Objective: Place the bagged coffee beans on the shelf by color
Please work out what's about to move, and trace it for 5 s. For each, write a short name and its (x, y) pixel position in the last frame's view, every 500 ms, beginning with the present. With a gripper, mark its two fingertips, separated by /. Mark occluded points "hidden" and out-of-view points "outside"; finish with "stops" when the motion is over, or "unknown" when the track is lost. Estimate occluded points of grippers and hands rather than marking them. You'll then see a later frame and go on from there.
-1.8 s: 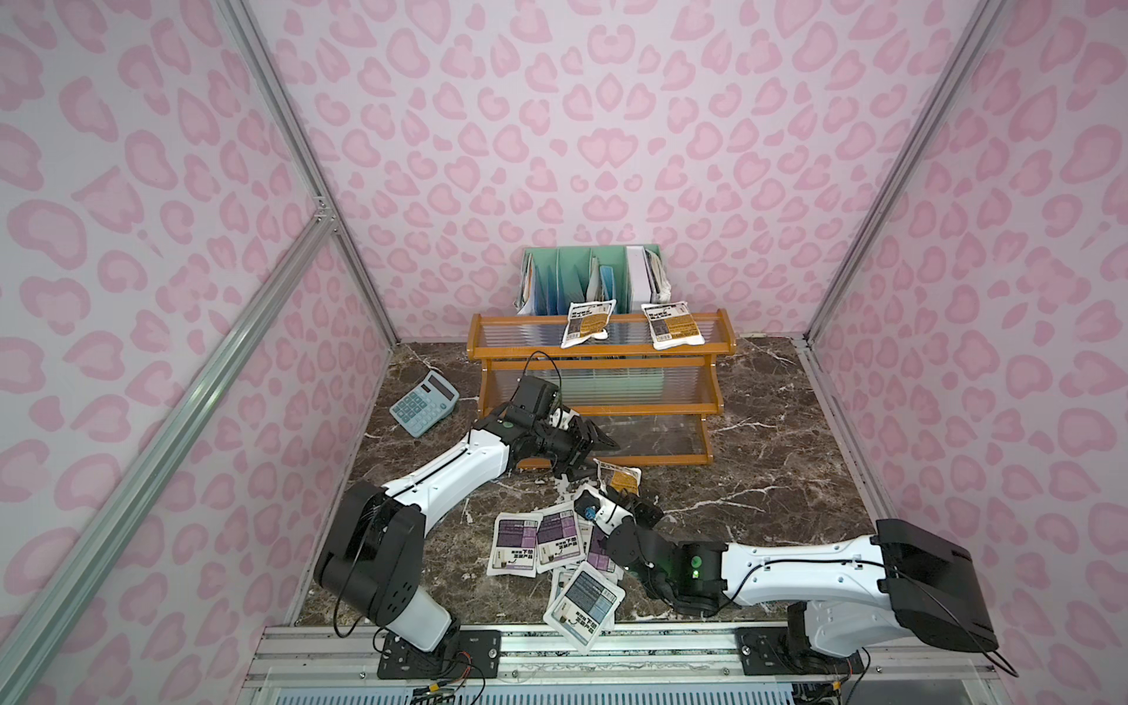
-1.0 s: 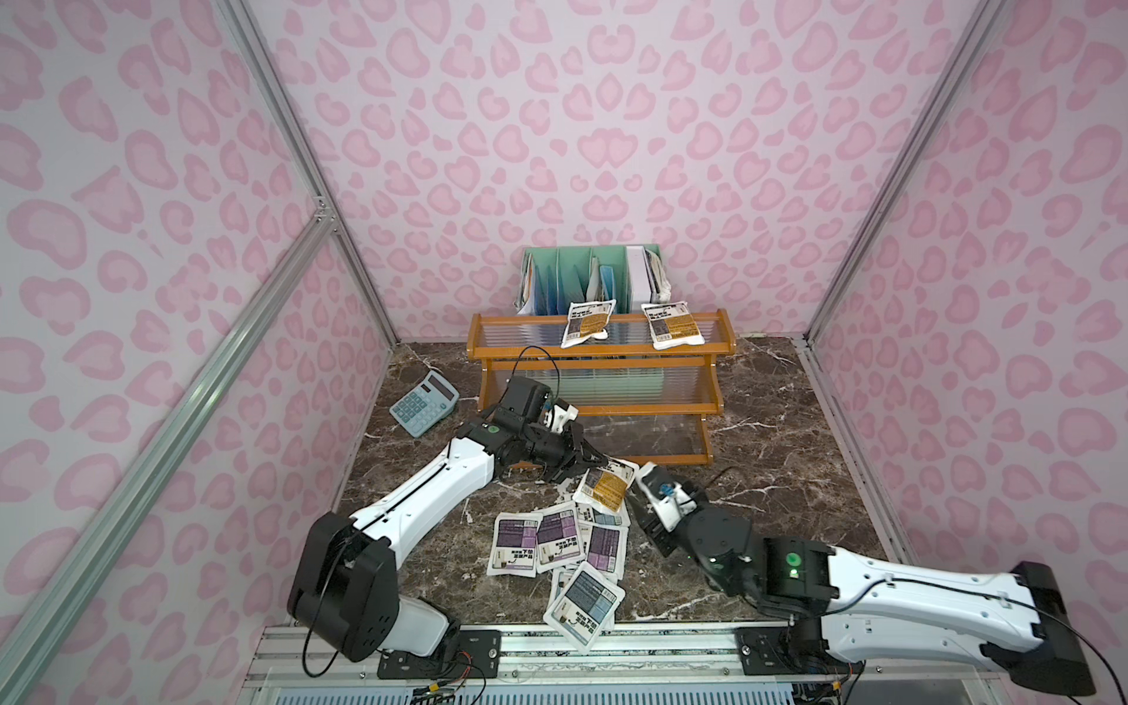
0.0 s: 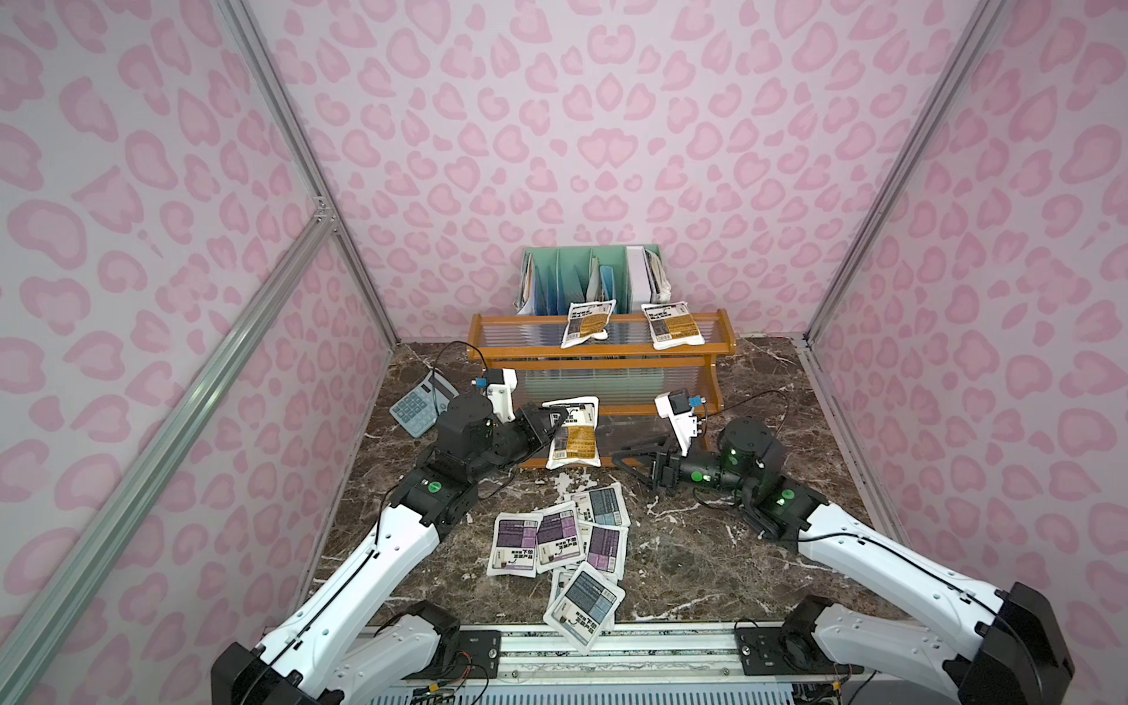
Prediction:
yellow-label coffee bag: (571, 432) (571, 416) (567, 417) (567, 421) (563, 390) (519, 302) (515, 312) (515, 326) stops
robot's left gripper: (566, 412)/(566, 412) (565, 396)/(565, 395) (558, 398)/(559, 398) (560, 401)/(561, 401) (515, 409)/(524, 401) (474, 457)/(486, 449) (468, 466)/(482, 458) (469, 468)/(483, 460) (472, 474)/(486, 466) (504, 512)/(517, 508) (540, 539)/(551, 538)
robot's right gripper: (613, 457)/(622, 447) (597, 450)/(604, 439) (595, 437)/(602, 426) (583, 435)/(585, 433) (587, 413)/(588, 413) (530, 293)/(531, 292) (528, 323)/(529, 322) (524, 334)/(533, 332) (521, 356)/(544, 343) (595, 507)/(608, 494) (583, 536)/(592, 527)

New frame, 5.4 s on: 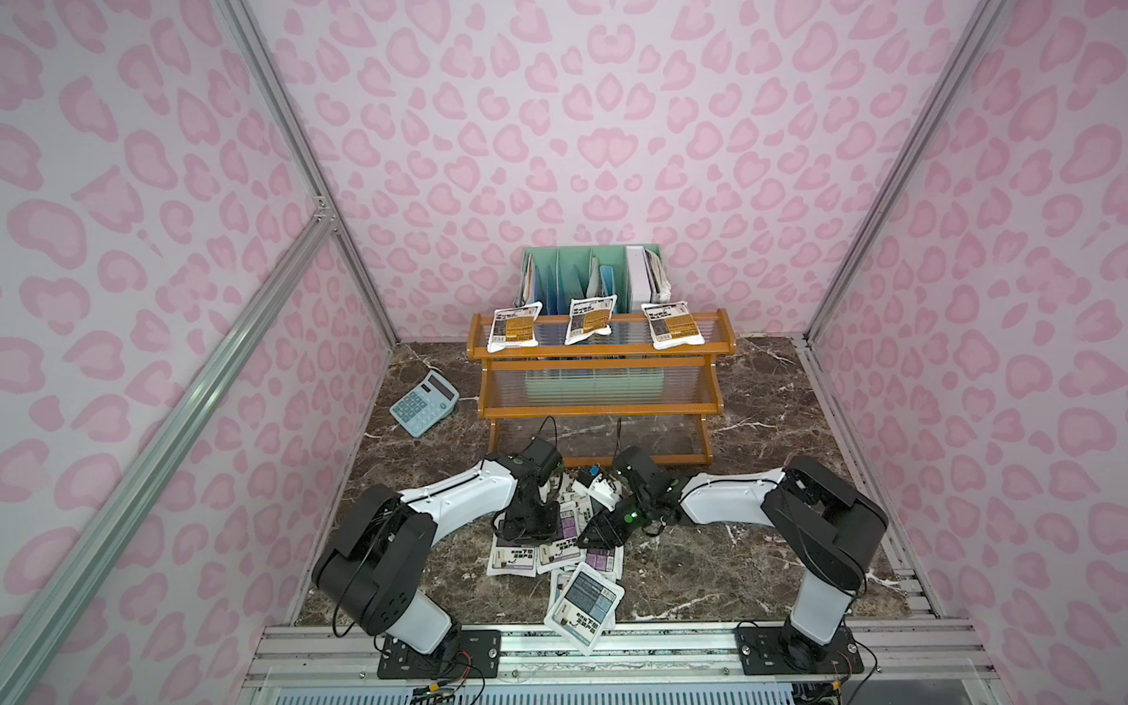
purple-label coffee bag: (561, 538) (569, 516) (572, 478) (560, 422) (539, 392) (533, 399) (543, 429) (556, 424) (560, 421) (552, 418) (542, 412)
robot's left gripper: (543, 544)/(552, 544) (541, 535)/(554, 534) (528, 485)/(545, 479) (519, 471)/(534, 462) (501, 472)/(517, 462) (498, 479)/(513, 468) (499, 462)/(514, 453) (528, 450)/(535, 443) stops
robot's right gripper: (578, 546)/(586, 537) (579, 542)/(579, 541) (597, 487)/(597, 487) (576, 429)/(576, 429) (554, 405)/(554, 405) (541, 407)/(542, 407) (559, 444)/(559, 444) (574, 439)/(574, 439) (579, 432)/(580, 432) (565, 438)/(565, 438) (557, 428)/(557, 428)

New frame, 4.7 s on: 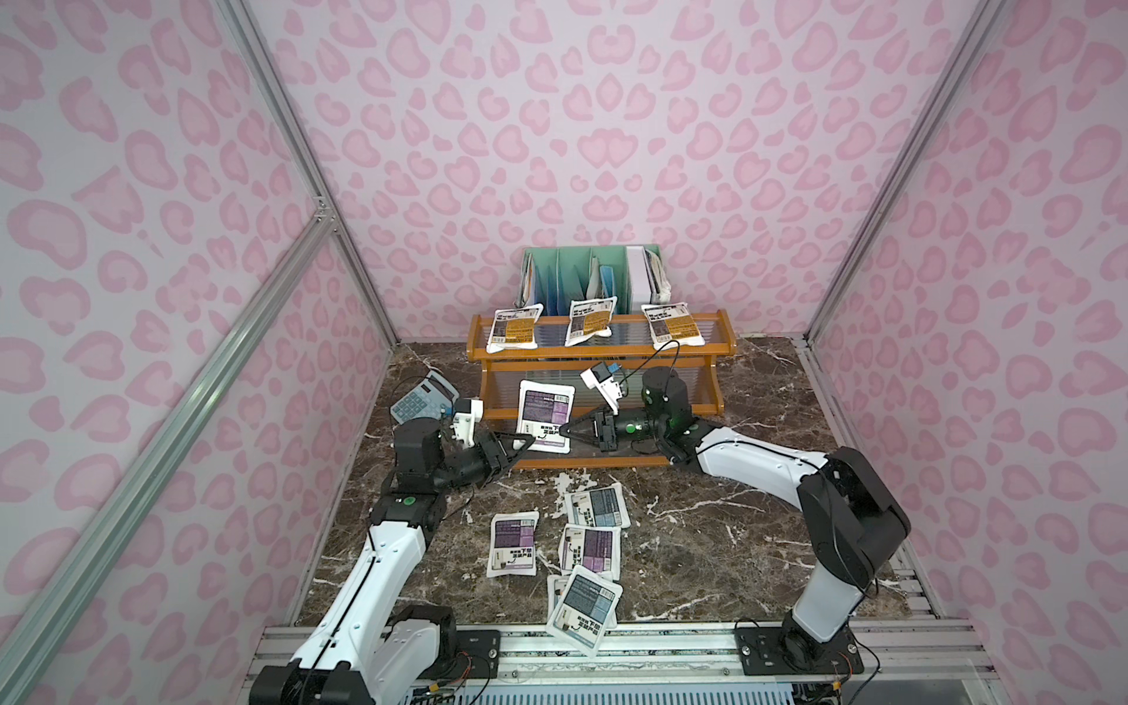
purple-label coffee bag: (543, 416) (541, 409) (525, 402) (525, 389) (524, 400) stops
purple-label coffee bag: (513, 543) (513, 543) (513, 543) (513, 543) (513, 543) (513, 543) (518, 543) (525, 543) (558, 508) (580, 449) (575, 437)
robot's left gripper: (528, 447)/(533, 440) (528, 436)/(528, 436) (520, 423)/(520, 423) (524, 404)/(524, 404) (503, 436)/(515, 425) (479, 504)/(497, 490) (479, 560)/(493, 548) (496, 572)/(507, 563) (504, 515)/(521, 501) (531, 470)/(544, 459) (542, 455)/(553, 444)
robot's right gripper: (560, 431)/(560, 431) (556, 426)/(556, 426) (551, 416)/(556, 411) (571, 434)/(578, 427) (571, 479)/(578, 469) (553, 523)/(559, 509) (536, 541)/(544, 525) (519, 541)/(524, 529) (565, 504)/(566, 503) (584, 448)/(584, 447) (577, 432)/(578, 431)

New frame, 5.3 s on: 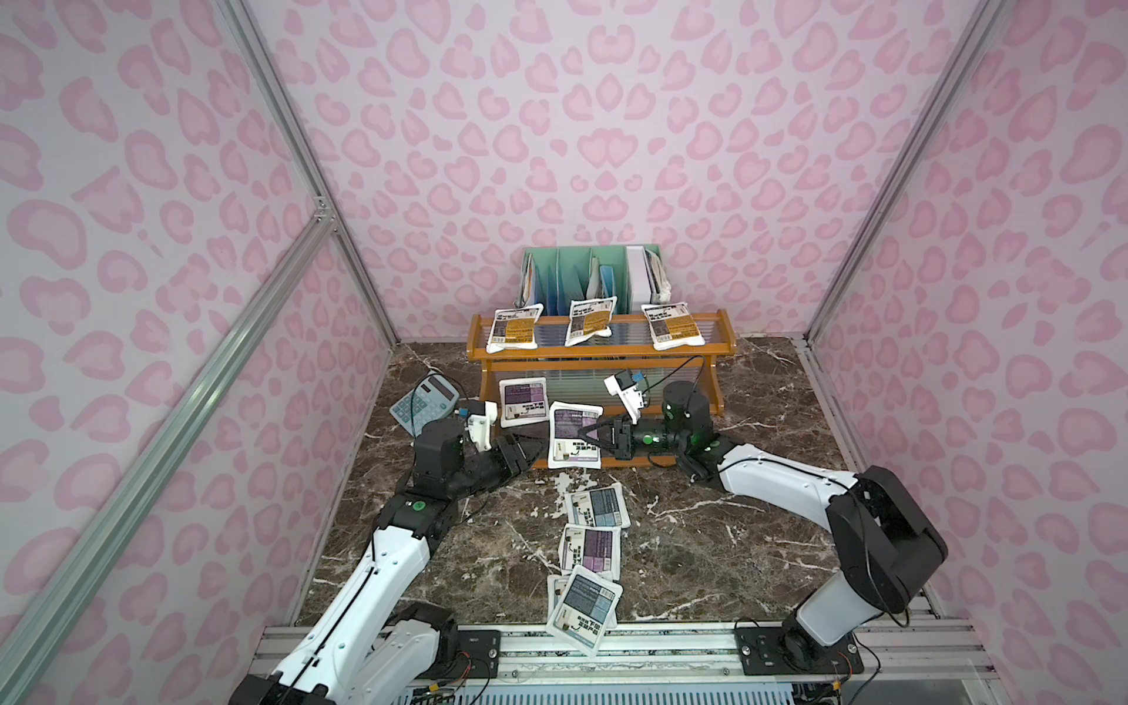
purple-label coffee bag: (575, 435) (571, 439) (572, 427) (580, 401) stops
robot's left gripper: (537, 453)/(548, 443) (546, 454)/(557, 444) (561, 448)/(562, 447) (573, 412)/(573, 411) (590, 396)/(590, 395) (581, 407)/(592, 396) (575, 419)/(588, 408) (575, 411)/(589, 399) (562, 422)/(581, 409) (543, 469)/(565, 462) (560, 530)/(569, 530)
robot's right gripper: (579, 433)/(580, 433) (576, 436)/(577, 435) (576, 430)/(576, 429) (606, 411)/(615, 405) (642, 411)/(654, 407) (643, 417)/(655, 412) (638, 438)/(650, 434) (634, 442)/(648, 435) (632, 446)/(649, 437) (620, 509)/(634, 496) (615, 550)/(628, 538)

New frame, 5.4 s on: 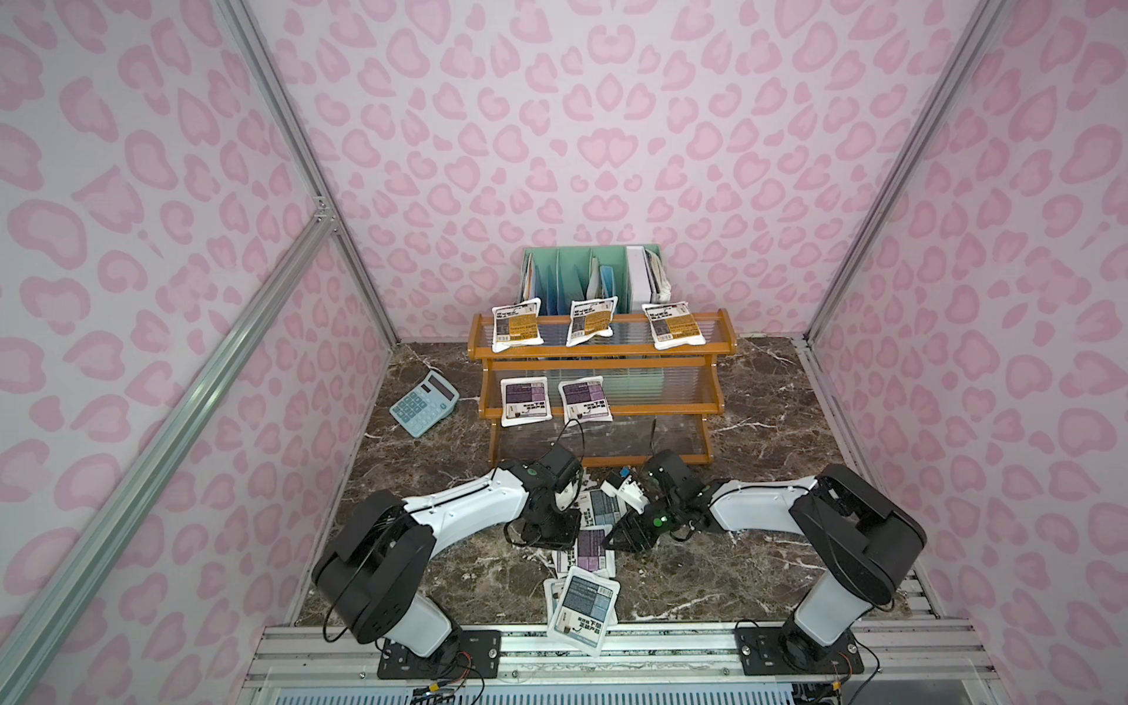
purple-label coffee bag: (585, 552) (587, 550) (592, 534) (593, 513) (592, 506) (601, 457) (613, 402) (630, 386) (636, 388) (649, 391) (665, 389)
robot's left gripper: (569, 549)/(572, 549) (570, 554)/(571, 554) (564, 491)/(583, 492) (574, 482)/(591, 483) (591, 495)/(593, 495) (586, 461)/(586, 461) (608, 394)/(608, 394) (618, 375)/(618, 375) (626, 384)/(626, 384) (620, 393)/(624, 388) (586, 417)/(595, 412)
robot's right gripper: (604, 547)/(613, 536) (602, 539)/(603, 538) (619, 518)/(619, 517) (612, 497)/(612, 497) (603, 480)/(603, 480) (615, 465)/(622, 453) (635, 432)/(642, 426) (631, 429)/(637, 425) (636, 408)/(637, 407) (649, 414)/(650, 414) (673, 406)/(673, 406)

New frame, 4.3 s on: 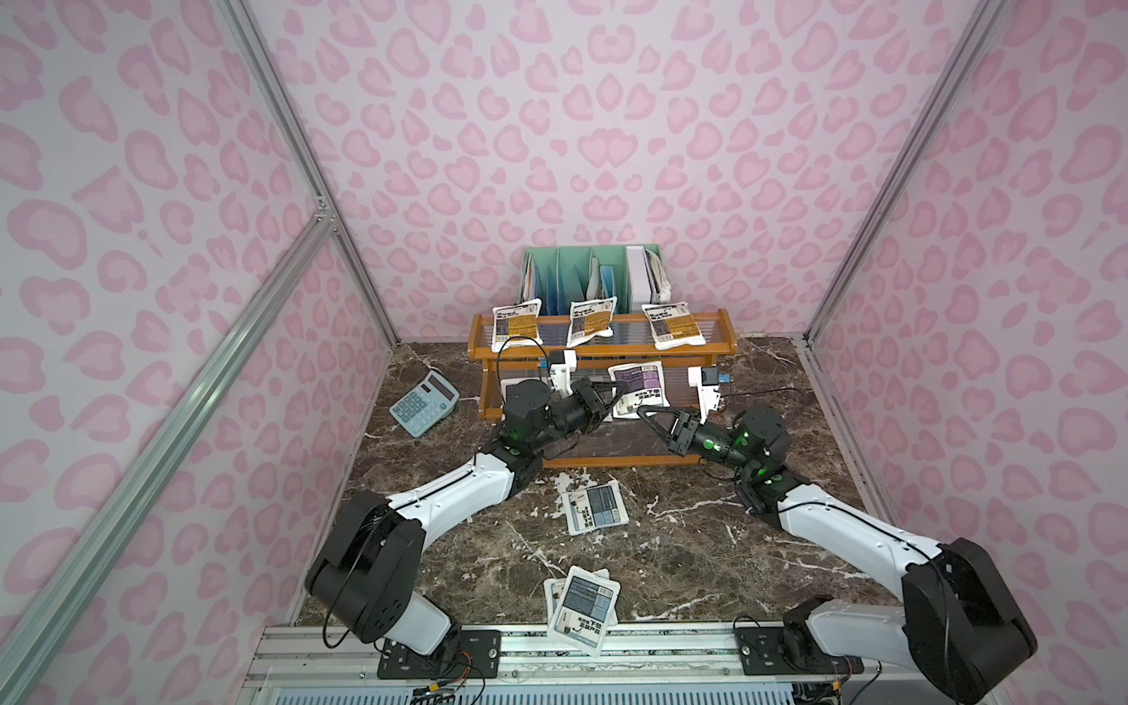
purple-label coffee bag: (638, 390) (665, 392) stops
robot's left gripper: (626, 386)/(626, 386) (607, 404)/(613, 398) (551, 436)/(562, 431) (537, 455)/(549, 451) (532, 472)/(546, 468) (535, 474)/(548, 470) (541, 471)/(554, 467) (543, 476)/(556, 472) (544, 481)/(557, 479) (564, 494)/(576, 494) (569, 505)/(575, 505)
robot's right gripper: (640, 409)/(641, 408) (666, 413)/(667, 413) (665, 401)/(666, 401) (660, 397)/(668, 399) (666, 403)/(682, 407) (662, 403)/(679, 406) (661, 407)/(679, 412) (662, 443)/(683, 451) (658, 459)/(679, 461) (631, 503)/(648, 502) (620, 521)/(633, 519)

